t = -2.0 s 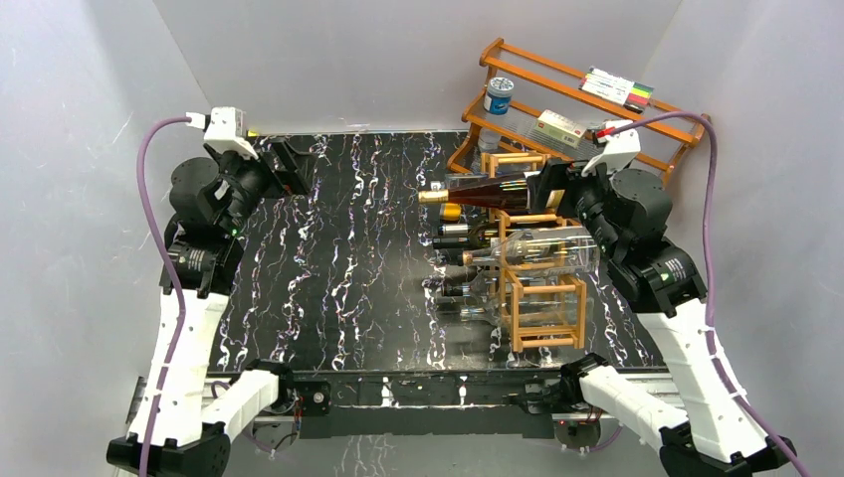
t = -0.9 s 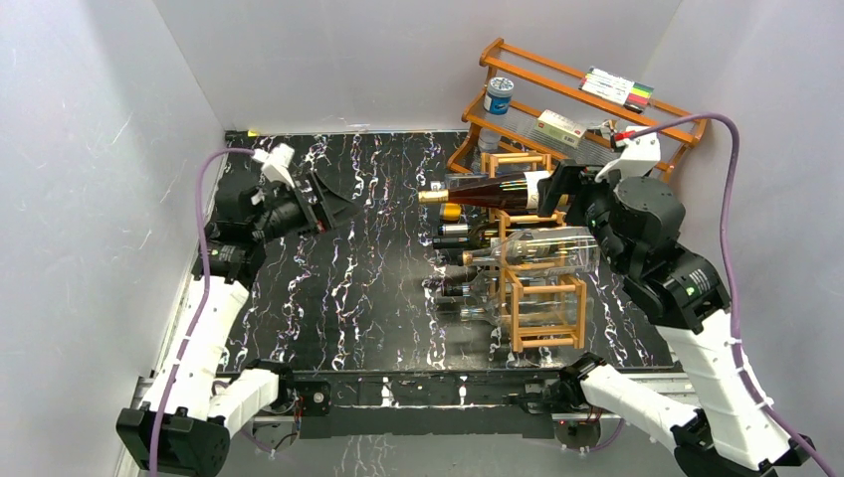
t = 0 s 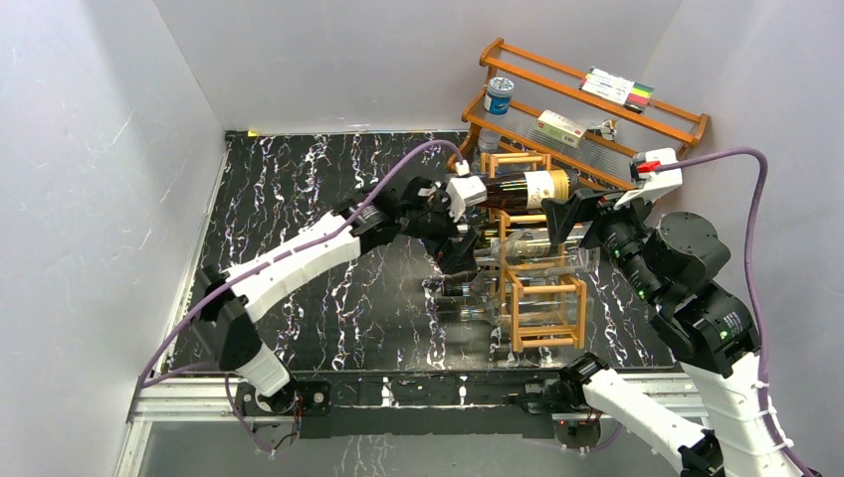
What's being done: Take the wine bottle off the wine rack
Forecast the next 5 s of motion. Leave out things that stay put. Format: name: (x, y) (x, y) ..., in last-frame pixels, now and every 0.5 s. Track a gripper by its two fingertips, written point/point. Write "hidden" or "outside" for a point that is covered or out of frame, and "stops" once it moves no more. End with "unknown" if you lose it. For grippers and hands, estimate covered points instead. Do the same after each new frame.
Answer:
robot's left gripper: (461, 235)/(477, 266) (482, 251)/(490, 281) (493, 260)/(499, 288) (495, 261)/(499, 279) (492, 263)/(495, 281) (488, 265)/(490, 275) (486, 270)/(490, 279) (492, 278)/(497, 283) (492, 263)/(497, 266) (488, 275)/(491, 277) (490, 277)/(492, 276)

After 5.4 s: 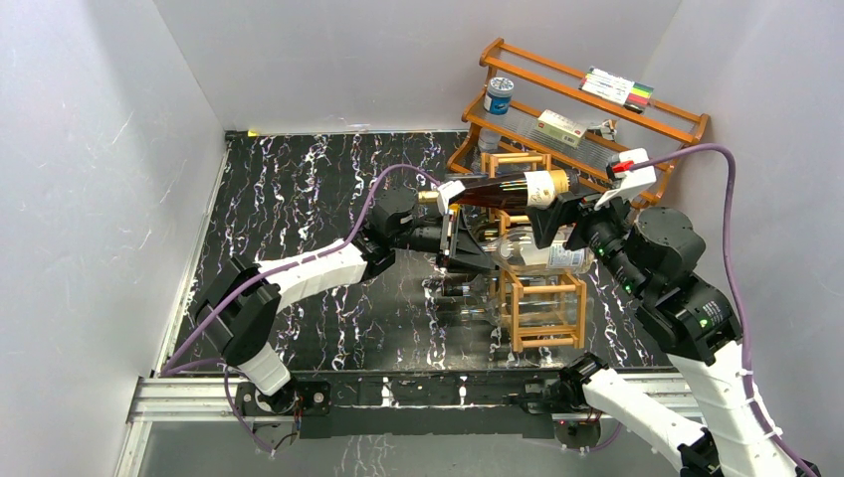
clear glass bottle with black cap: (531, 252) (531, 251) (530, 244) (522, 221) (466, 161) (396, 127) (341, 154) (345, 214) (357, 266) (336, 267) (316, 264)
robot's left gripper: (493, 272)/(495, 269) (494, 271)/(496, 267) (492, 266)/(494, 261) (487, 238)/(488, 233) (440, 180)/(439, 173) (364, 163)/(361, 155) (352, 209)/(351, 201) (347, 256)/(350, 248) (334, 276)/(340, 269) (307, 269)/(316, 265) (293, 255)/(304, 254)
robot's right gripper: (526, 204)/(571, 195) (525, 203)/(569, 194) (523, 196)/(568, 187) (528, 180)/(573, 172) (539, 164)/(585, 157) (507, 161)/(551, 151) (483, 169)/(523, 156) (477, 179)/(516, 165) (479, 189)/(518, 177) stops

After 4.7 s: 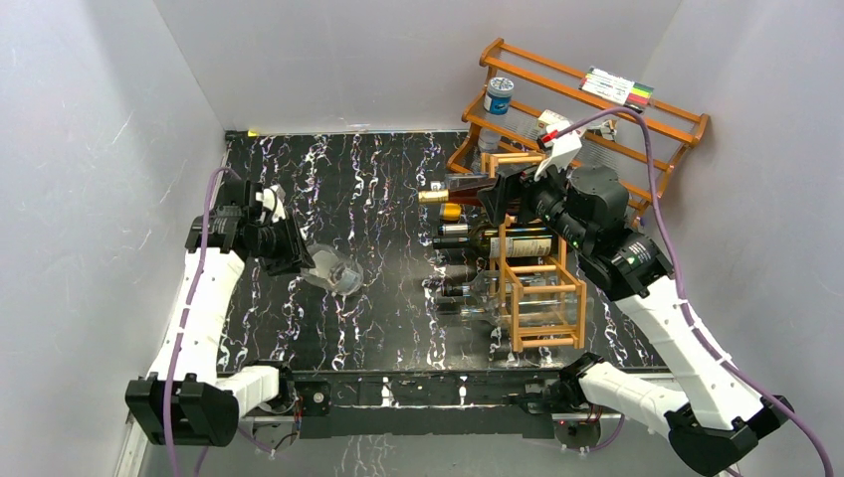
clear glass bottle with black cap: (326, 268) (309, 262) (310, 259) (311, 257) (314, 252) (320, 191) (318, 154) (316, 146) stops
robot's left gripper: (304, 268)/(314, 265) (293, 253)/(304, 252) (298, 249)/(309, 249) (289, 252)/(313, 252) (298, 231)/(316, 233) (306, 216)/(316, 217) (316, 140)/(324, 140) (313, 126)/(322, 126) (297, 135)/(328, 137) (330, 204)/(362, 203) (407, 278)/(423, 280)
robot's right gripper: (480, 190)/(519, 177) (478, 191)/(517, 178) (477, 193)/(516, 180) (475, 194)/(514, 181) (475, 196)/(514, 183) (476, 196)/(515, 183) (484, 196)/(525, 185) (488, 200)/(529, 189) (483, 202)/(523, 191) (486, 212)/(525, 202) (484, 210)/(523, 201)

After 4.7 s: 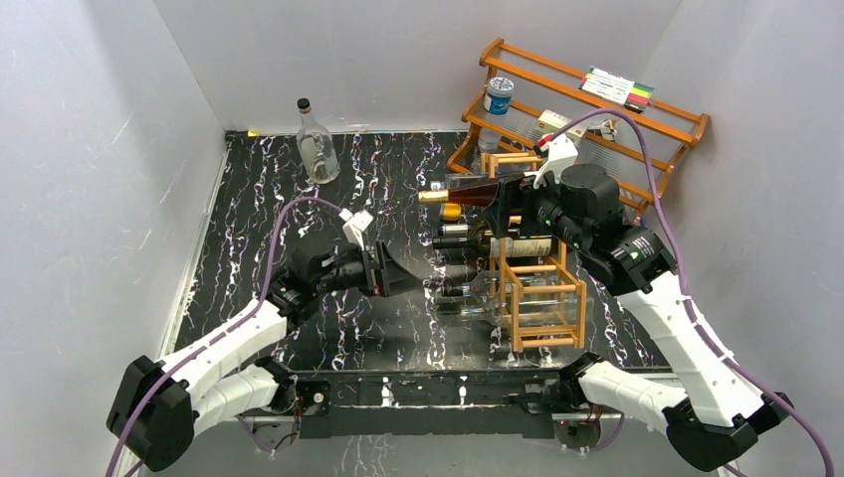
red wine bottle with gold foil: (504, 192) (504, 192) (504, 192) (504, 192) (504, 192) (504, 192) (504, 192) (504, 192) (501, 192) (497, 192) (485, 184)
robot's left gripper: (406, 280)/(422, 283) (420, 224)/(432, 212) (433, 207)/(442, 193) (439, 212)/(449, 198) (388, 218)/(404, 208) (360, 255)/(382, 252) (326, 257)/(355, 255) stops
robot's right gripper: (484, 210)/(523, 201) (487, 216)/(526, 207) (488, 217)/(527, 207) (484, 217)/(523, 206) (458, 220)/(485, 189) (435, 216)/(446, 177) (442, 205)/(446, 175) (443, 198)/(443, 183) (441, 199)/(441, 183) (438, 191)/(438, 176) (430, 178)/(432, 162)

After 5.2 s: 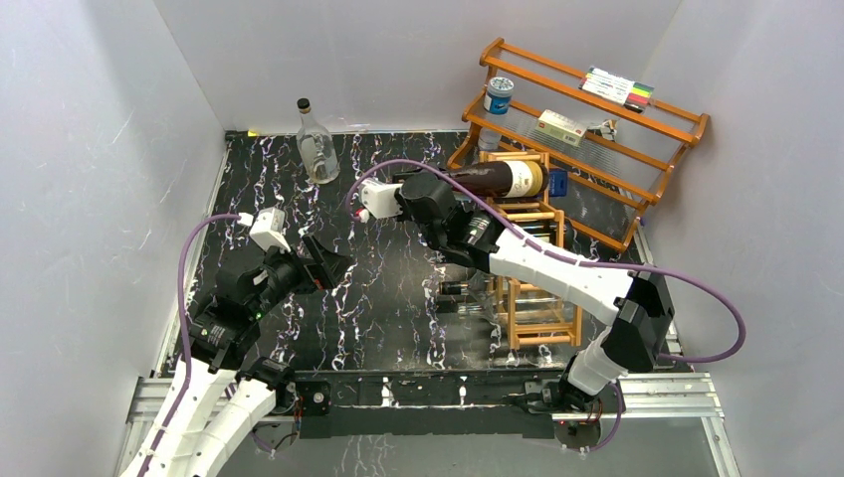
red wine bottle with gold foil: (480, 181) hidden hidden hidden (416, 198) (380, 228) stops
robot's left gripper: (322, 261)/(352, 258) (322, 261)/(352, 258) (326, 259)/(355, 256) (327, 259)/(356, 255) (327, 259)/(356, 255) (321, 262)/(352, 258) (313, 262)/(344, 259) (315, 255)/(348, 253) (315, 252)/(347, 250) (321, 235)/(354, 235) (351, 192)/(387, 204)
robot's right gripper: (429, 178)/(432, 163) (430, 171)/(435, 155) (432, 153)/(441, 137) (437, 151)/(449, 134) (421, 133)/(436, 116) (361, 184)/(372, 168) (352, 203)/(364, 191) (366, 188)/(380, 180) (350, 197)/(371, 179) (372, 173)/(409, 143) (462, 170)/(509, 146)

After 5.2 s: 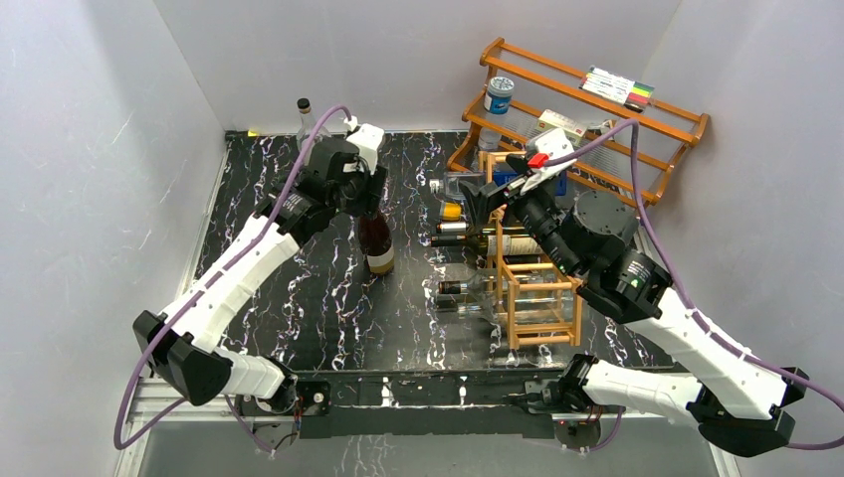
red wine bottle with gold foil: (374, 232) (365, 201) (354, 170) (352, 151) (356, 141) stops
robot's left gripper: (361, 191)/(378, 198) (369, 164)/(379, 167) (335, 122)/(345, 123) (345, 102)/(354, 103) (346, 97)/(355, 98) (321, 89)/(359, 95) (319, 167)/(355, 175) (327, 173)/(361, 181) stops
robot's right gripper: (462, 180)/(508, 156) (463, 184)/(509, 160) (472, 183)/(518, 161) (472, 188)/(518, 166) (468, 190)/(513, 168) (463, 196)/(507, 174) (450, 206)/(492, 185) (434, 236)/(466, 208) (447, 248)/(461, 215) (448, 249)/(457, 220) (451, 249)/(456, 227)

